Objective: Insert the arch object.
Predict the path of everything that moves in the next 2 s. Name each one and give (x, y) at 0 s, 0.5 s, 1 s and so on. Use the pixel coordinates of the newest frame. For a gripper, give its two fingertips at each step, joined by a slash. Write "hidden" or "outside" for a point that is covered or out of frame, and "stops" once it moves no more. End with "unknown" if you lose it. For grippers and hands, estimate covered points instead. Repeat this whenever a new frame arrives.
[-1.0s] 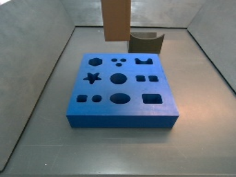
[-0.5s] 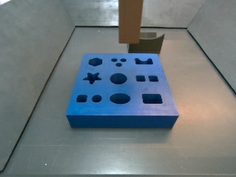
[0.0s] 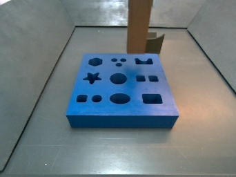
brown arch peg: (139, 21) (146, 27) (153, 32) (149, 36) (144, 40)
robot gripper: (129, 7)/(152, 7) (136, 15)/(159, 14) (143, 22)/(167, 21) (139, 28)/(162, 27) (134, 34)/(157, 33)

